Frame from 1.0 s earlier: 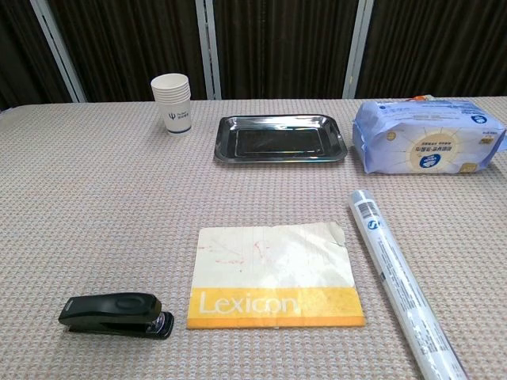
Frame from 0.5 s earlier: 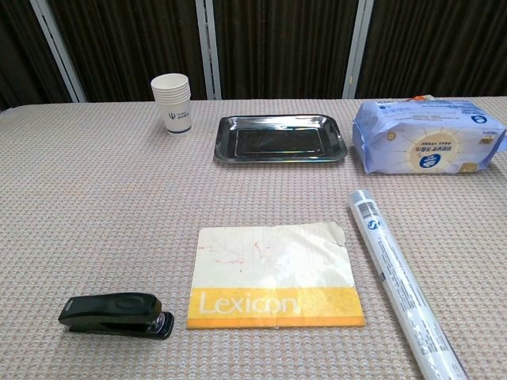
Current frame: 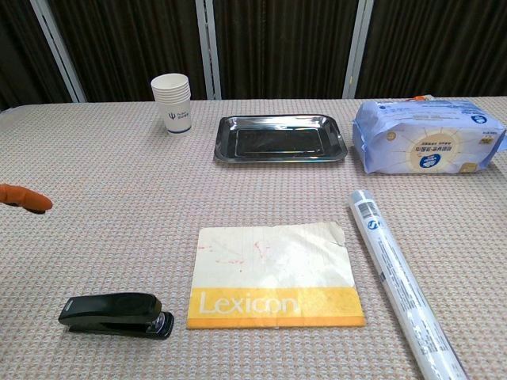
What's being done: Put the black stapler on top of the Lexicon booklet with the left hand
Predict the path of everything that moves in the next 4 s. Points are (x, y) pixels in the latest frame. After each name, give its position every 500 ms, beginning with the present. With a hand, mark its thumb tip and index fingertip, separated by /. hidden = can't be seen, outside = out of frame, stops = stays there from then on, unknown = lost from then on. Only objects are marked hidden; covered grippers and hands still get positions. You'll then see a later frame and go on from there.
black stapler: (116, 316) (116, 316) (116, 316) (116, 316) (121, 290) (144, 259) (217, 251) (257, 261) (267, 269)
left robot hand: (0, 297)/(52, 206) (32, 331)/(84, 259) (75, 340)/(116, 286) (100, 322)/(121, 294) (110, 294)/(125, 271) (133, 264)/(146, 238) (208, 255)/(218, 232) (252, 265)/(260, 242) (244, 281)/(282, 200)

